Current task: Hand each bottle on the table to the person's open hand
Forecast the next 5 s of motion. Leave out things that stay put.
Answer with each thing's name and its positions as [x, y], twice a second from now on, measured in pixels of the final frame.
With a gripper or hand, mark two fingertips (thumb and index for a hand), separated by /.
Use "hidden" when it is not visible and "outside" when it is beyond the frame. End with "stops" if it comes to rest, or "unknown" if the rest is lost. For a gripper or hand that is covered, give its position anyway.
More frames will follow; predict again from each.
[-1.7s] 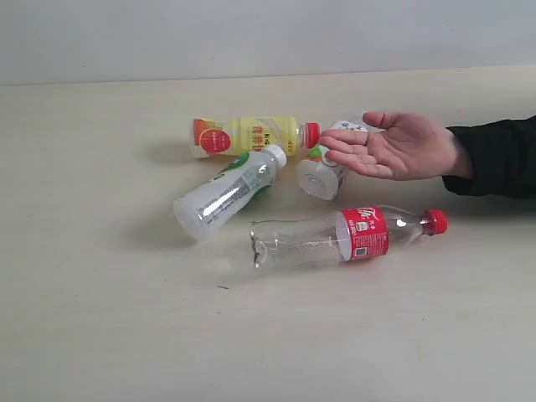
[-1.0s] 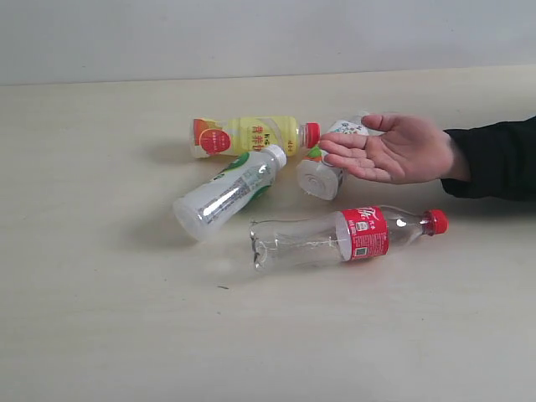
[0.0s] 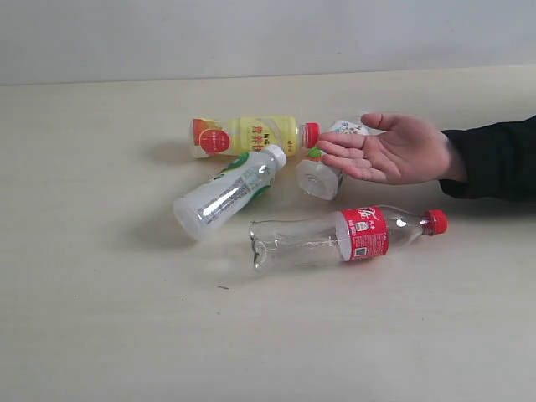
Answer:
clear bottle with green label and white cap: [229, 192] [229, 192] [229, 192] [229, 192] [229, 192] [229, 191] [227, 192] [245, 174] [302, 121] [386, 71] [383, 107]
robot's left gripper: outside [156, 105]/[199, 132] [189, 139]/[235, 176] [205, 148]/[245, 187] [207, 163]/[245, 202] [211, 183]/[246, 222] [214, 197]/[239, 225] [202, 196]/[227, 225] [306, 158]/[356, 163] [398, 109]/[455, 83] [405, 148]/[455, 124]

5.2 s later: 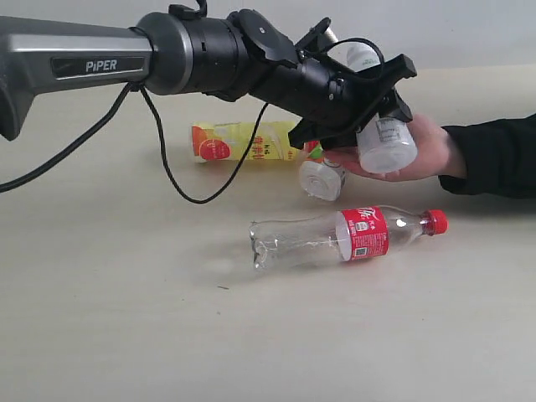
clear cola bottle with red label: [345, 237] [345, 237] [345, 237] [345, 237] [345, 237] [345, 237] [345, 235] [346, 241] [406, 226] [391, 90] [364, 60]
person's hand: [368, 116]/[323, 139] [373, 114]/[328, 137] outside outside outside outside outside [401, 85]/[375, 90] [371, 100]/[329, 109] [367, 99]/[322, 110] [365, 95]/[324, 105]
robot's left gripper: [392, 151]/[438, 127] [387, 157]/[446, 129] [364, 137]/[425, 126] [324, 178]/[354, 214] [324, 179]/[345, 234] [315, 207]/[335, 270] [309, 232]/[327, 293] [312, 251]/[322, 283] [360, 260]/[366, 303] [403, 113]/[450, 115] [395, 112]/[435, 90]

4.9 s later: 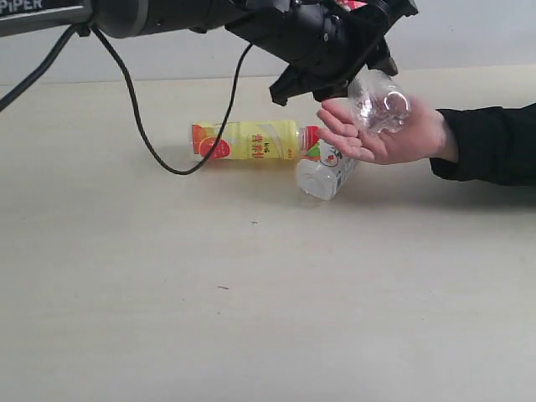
clear cola bottle with red label: [363, 54] [368, 87] [380, 103] [451, 80] [523, 57] hidden hidden hidden hidden hidden hidden
person's hand: [363, 95]/[322, 103] [373, 94]/[332, 113] [379, 97]/[342, 113] [437, 59]/[411, 76] [496, 22]/[480, 39] outside outside outside [355, 185]/[315, 201] stops
robot's left gripper: [384, 102]/[423, 79] [391, 134]/[427, 114] [373, 143]/[446, 107] [376, 140]/[454, 138] [346, 71]/[408, 113] [293, 90]/[337, 146] [243, 81]/[268, 148] [241, 93]/[252, 159] [225, 95]/[240, 155] [238, 105]/[252, 164] [241, 114]/[251, 172]

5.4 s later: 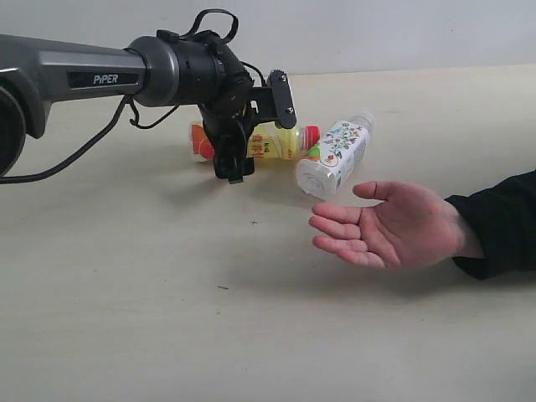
yellow bottle with red cap: [253, 141] [245, 146] [194, 112] [256, 125] [318, 139] [370, 151] [382, 163] [395, 175] [395, 188] [390, 192] [421, 152]
person's hand: [353, 189]/[312, 209] [351, 187]/[310, 205] [350, 186]/[309, 205] [352, 184]/[309, 203] [354, 183]/[309, 200] [357, 181]/[310, 198] [362, 180]/[314, 193] [367, 178]/[318, 189] [371, 176]/[322, 187] [388, 169]/[327, 182] [423, 127]/[375, 131]
robot's left gripper: [242, 118]/[249, 176] [232, 138]/[238, 174] [178, 107]/[201, 143] [226, 136]/[257, 174] [260, 129]/[314, 149] [355, 192]/[424, 192] [389, 221]/[456, 215] [396, 217]/[462, 208] [387, 225]/[457, 218] [378, 225]/[467, 218] [355, 136]/[449, 133]

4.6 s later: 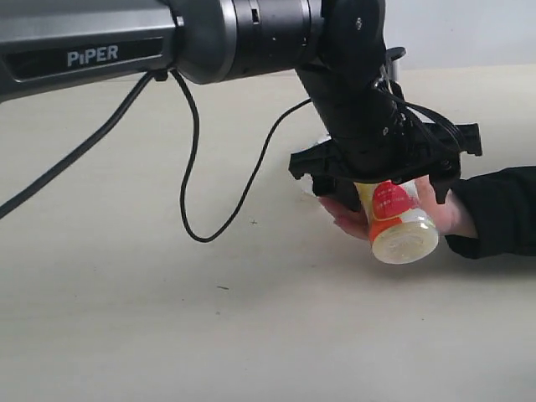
yellow bottle with red cap: [389, 193] [429, 142] hidden hidden hidden hidden hidden hidden hidden hidden hidden
bottle with white floral label: [336, 156] [336, 156] [336, 156] [336, 156] [336, 156] [336, 156] [335, 150] [340, 140] [366, 150] [394, 174] [393, 186]
person's hand: [392, 168]/[328, 181] [431, 117]/[387, 118] outside outside outside [350, 203]/[314, 218] [348, 203]/[311, 219] [348, 201]/[309, 215] [348, 197]/[312, 205] [353, 189]/[318, 189] [366, 184]/[324, 188]
robot's left gripper: [374, 219]/[464, 215] [336, 110]/[425, 115] [310, 68]/[373, 104] [318, 111]/[382, 149] [324, 138]/[385, 177] [321, 154]/[379, 193] [328, 162]/[364, 187] [324, 132]/[366, 156] [334, 158]/[393, 168] [381, 183]/[449, 185] [374, 210]/[438, 213]

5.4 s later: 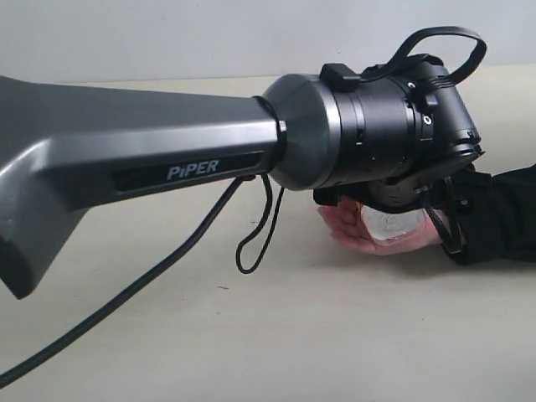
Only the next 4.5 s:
robot's left gripper: [358, 205]/[460, 215] [348, 158]/[460, 210] [347, 120]/[468, 191] [345, 107]/[471, 177] [355, 111]/[458, 168] [408, 135]/[410, 136] [264, 163]/[265, 163] outside outside outside

